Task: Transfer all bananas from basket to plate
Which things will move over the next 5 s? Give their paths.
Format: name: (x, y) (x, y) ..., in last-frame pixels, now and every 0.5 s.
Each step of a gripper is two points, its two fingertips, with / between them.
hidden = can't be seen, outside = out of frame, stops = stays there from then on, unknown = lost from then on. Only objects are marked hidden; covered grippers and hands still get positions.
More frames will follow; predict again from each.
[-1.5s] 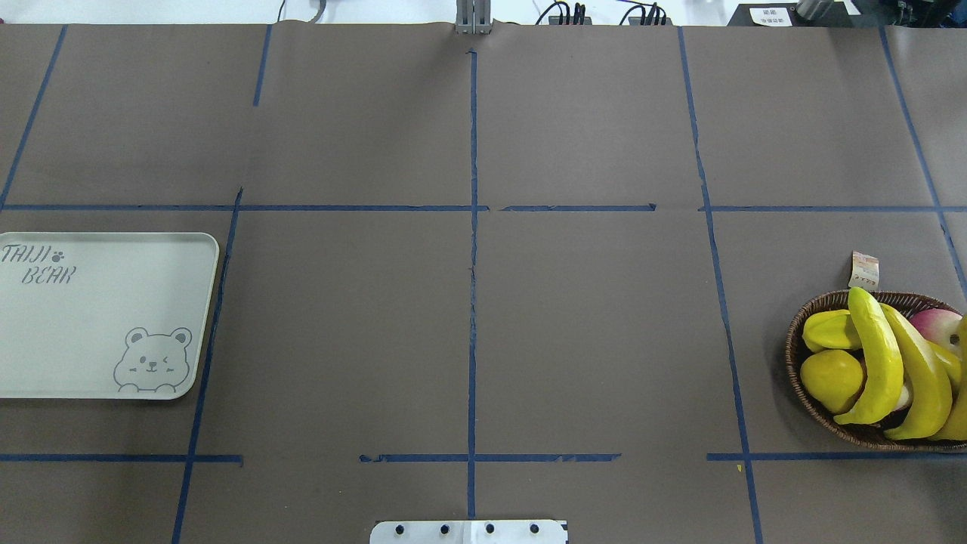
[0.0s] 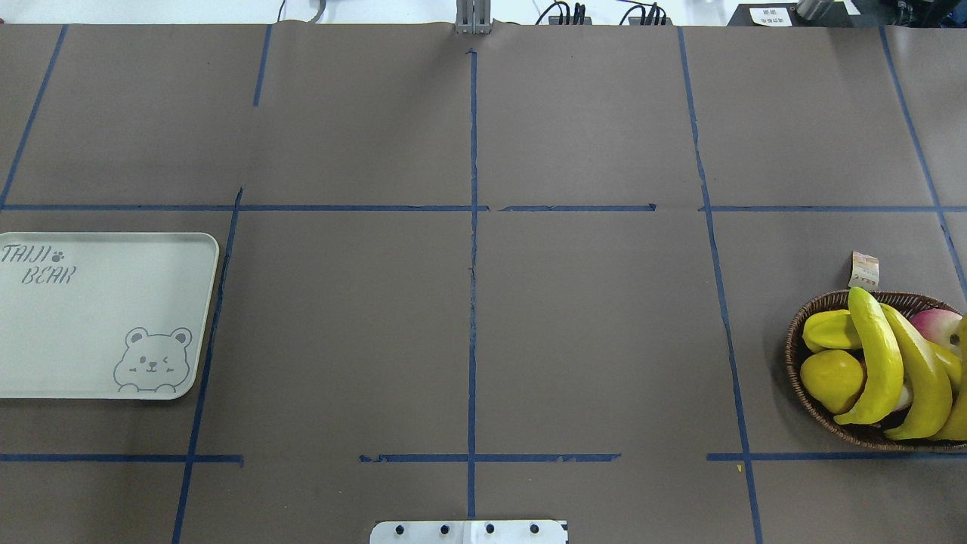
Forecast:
large yellow banana: (962, 387) (963, 387) (964, 387) (964, 385) (963, 387) (948, 395) (876, 335) (804, 275) (666, 274) (544, 292) (476, 308)
robot's left gripper: outside outside outside outside outside outside outside outside outside/(18, 200) (140, 188)/(188, 190) (301, 226)/(351, 209)
robot's right gripper: outside (949, 372)/outside (957, 397)/outside (960, 403)/outside outside outside (926, 343)/(954, 352) (791, 293)/(815, 303) (638, 291)/(661, 303) (518, 312)/(540, 324) (451, 329)/(473, 339)

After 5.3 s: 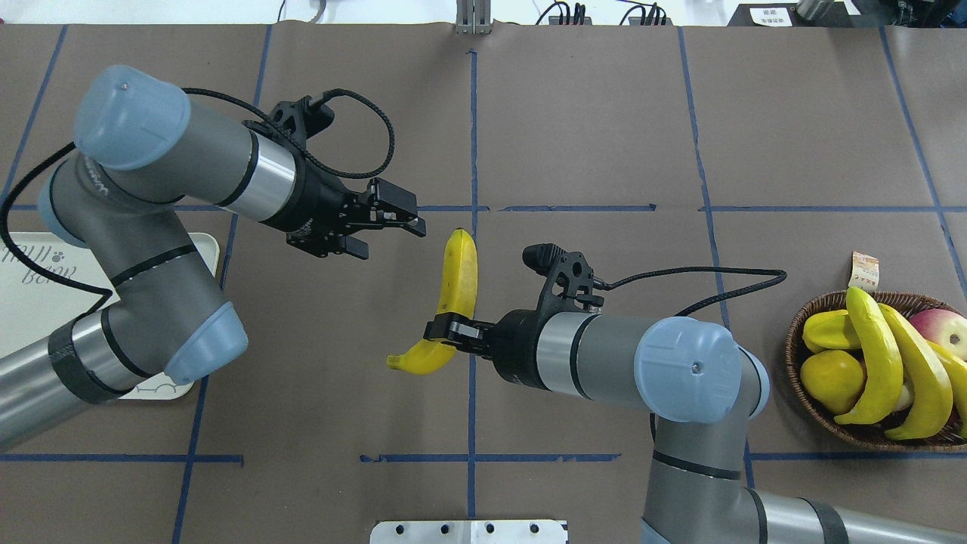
large yellow banana: (450, 307) (430, 311) (426, 308) (425, 305) (407, 293) (355, 270) (274, 268) (145, 285) (42, 281) (3, 284) hidden
robot's left gripper: (368, 252)/(421, 231) (413, 288)/(467, 270) (429, 292)/(466, 280) (438, 288)/(457, 282) (423, 272)/(442, 265) (368, 243)/(386, 235) (302, 235)/(323, 229) (160, 266)/(185, 262) (48, 251)/(72, 244) (2, 266)/(23, 258) outside/(1, 281)
robot's right gripper: (428, 330)/(451, 338) (408, 331)/(431, 338) (406, 332)/(430, 340) (405, 332)/(429, 340) (398, 315)/(451, 333) (437, 306)/(499, 330) (518, 287)/(583, 311) (611, 286)/(684, 299) (698, 268)/(774, 272) (807, 262)/(882, 257) (842, 264)/(916, 257)

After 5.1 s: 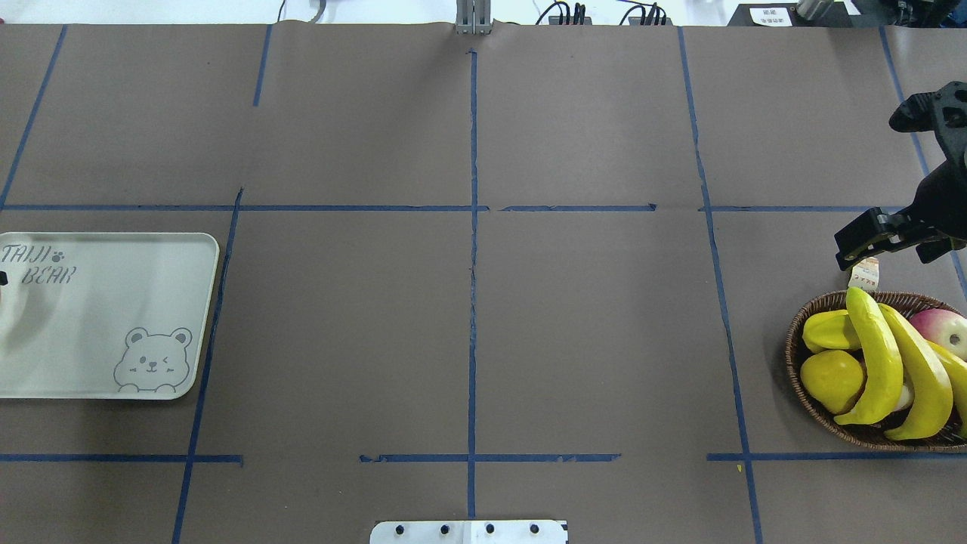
robot's left gripper: outside/(1, 281) outside/(15, 271) outside/(18, 267) outside/(21, 264) outside/(34, 239) outside/(39, 230) stops
robot's right gripper: (842, 264)/(917, 257) (843, 265)/(918, 257) (843, 264)/(918, 257) (843, 264)/(918, 257) (861, 279)/(937, 273) (883, 315)/(955, 318) (834, 356)/(904, 369) (850, 376)/(918, 389) (849, 387)/(907, 397) (847, 385)/(888, 392) (852, 379)/(879, 384)

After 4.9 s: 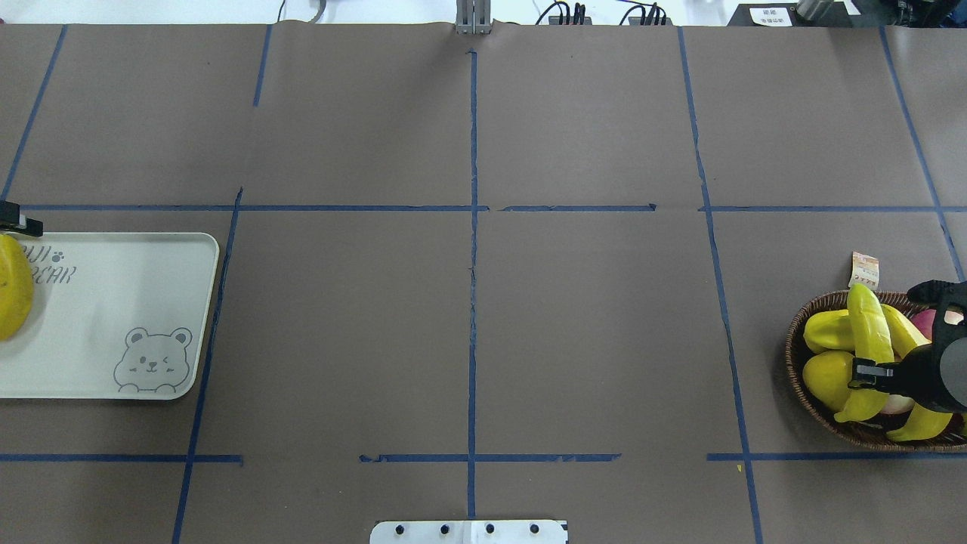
slim bright yellow banana: (869, 355) (842, 332) (744, 301) (619, 303) (516, 301) (464, 300) (449, 302) (445, 300) (431, 293) (391, 275) (299, 245)
robot's left gripper: outside/(39, 232) outside/(41, 231) (34, 219)/(78, 207) (179, 198)/(220, 183) (316, 222)/(361, 200) (402, 255)/(450, 237) (440, 283)/(486, 266) (459, 283)/(479, 276) (450, 279)/(470, 271) (403, 257)/(422, 248) (313, 221)/(333, 213)
robot's right gripper: (852, 381)/(879, 386) (829, 360)/(855, 365) (720, 324)/(743, 332) (594, 326)/(615, 334) (487, 329)/(507, 336) (432, 323)/(452, 330) (424, 325)/(445, 332) (422, 326)/(443, 333) (413, 316)/(453, 330) (422, 298)/(473, 318) (478, 285)/(533, 308)

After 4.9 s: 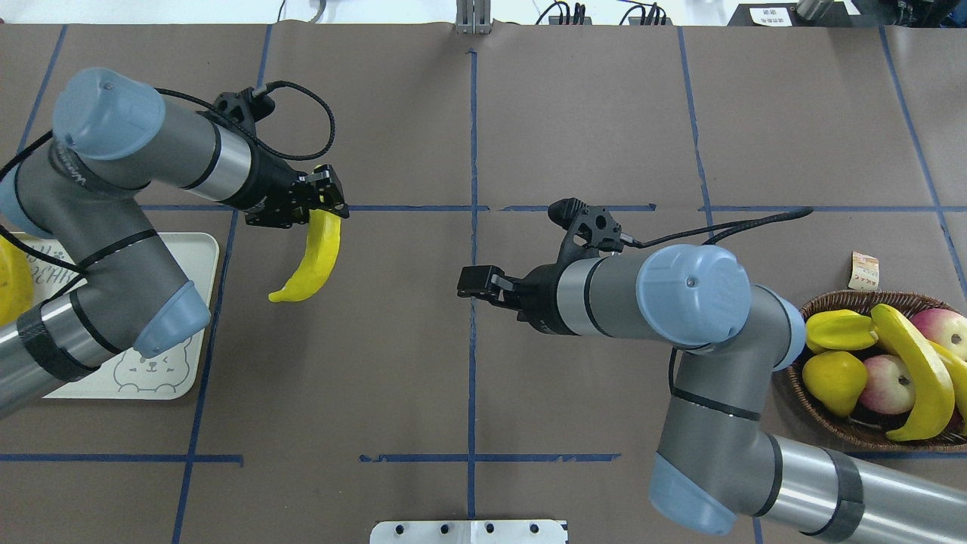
slim bright yellow banana: (317, 243) (198, 253) (136, 262) (83, 271) (35, 280) (56, 290) stops
robot's left gripper: (327, 223)/(346, 215) (216, 229)/(239, 221) (69, 228)/(93, 217) (35, 242)/(54, 227) (30, 257)/(47, 242) (25, 261)/(51, 239) (16, 264)/(64, 231) (33, 239)/(80, 212) (52, 232)/(98, 206) (59, 234)/(105, 209) (60, 234)/(106, 209)
robot's right gripper: (465, 288)/(519, 311) (552, 268)/(615, 292) (629, 269)/(702, 283) (668, 265)/(742, 275) (670, 265)/(745, 275) (671, 265)/(745, 275) (695, 279)/(771, 287) (757, 313)/(835, 315) (816, 345)/(886, 344) (881, 375)/(947, 374) (898, 382)/(965, 382)

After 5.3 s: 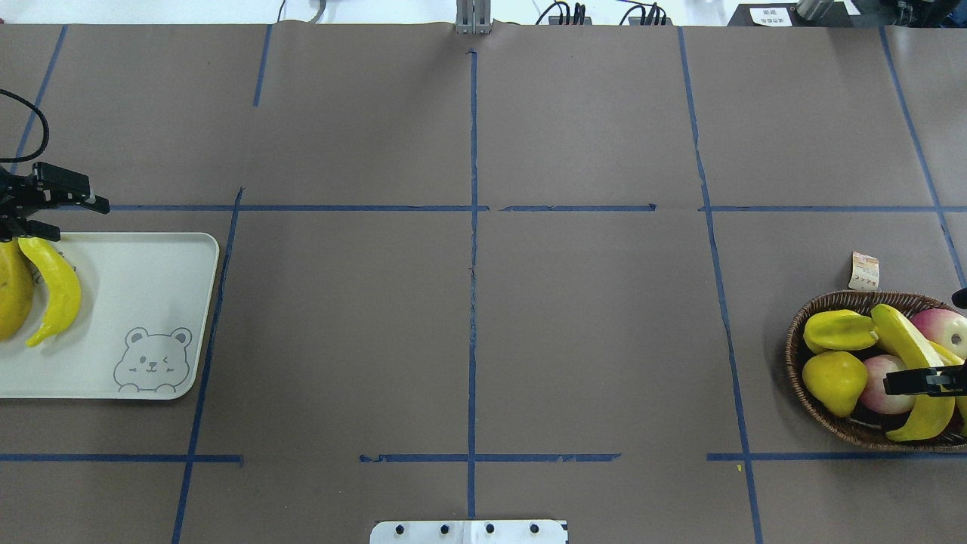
curved yellow banana: (922, 375) (920, 374) (912, 371) (887, 342) (856, 314) (723, 305) (590, 296) (500, 292) (454, 293) (448, 294) (446, 292)
robot's left gripper: (60, 235)/(106, 210) (60, 235)/(106, 210) (61, 236)/(107, 211) (64, 237)/(110, 212) (100, 231)/(145, 209) (176, 225)/(220, 208) (267, 232)/(310, 221) (336, 230)/(382, 218) (411, 254)/(460, 239) (440, 272)/(485, 259) (451, 275)/(479, 267)
robot's right gripper: (890, 387)/(955, 385) (893, 393)/(951, 392) (900, 392)/(927, 391) (902, 374)/(928, 375) (836, 329)/(859, 332) (707, 304)/(728, 311) (572, 302)/(593, 310) (474, 310)/(496, 318) (432, 308)/(454, 315) (426, 307)/(449, 314) (425, 305)/(447, 313)

